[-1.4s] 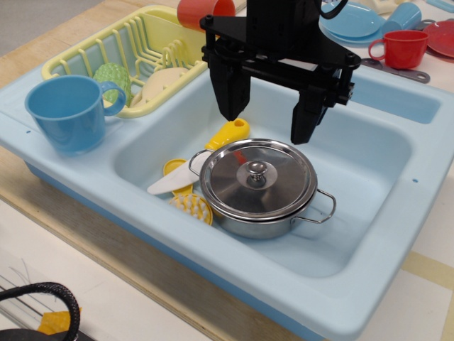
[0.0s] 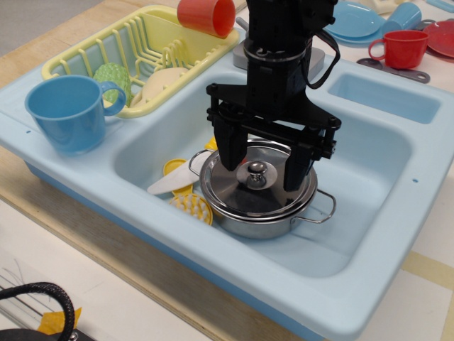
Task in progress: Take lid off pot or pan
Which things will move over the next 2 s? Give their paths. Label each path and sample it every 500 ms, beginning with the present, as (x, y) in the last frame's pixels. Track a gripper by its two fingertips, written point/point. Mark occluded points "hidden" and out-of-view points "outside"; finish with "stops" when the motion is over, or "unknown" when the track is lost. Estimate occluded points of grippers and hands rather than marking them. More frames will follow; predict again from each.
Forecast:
round steel pot lid: (258, 178) (258, 178) (259, 180) (300, 143) (341, 113)
black robot gripper: (231, 169)/(292, 190) (237, 176)/(280, 191) (246, 181)/(267, 188) (286, 145)/(307, 152) (326, 115)/(349, 121)

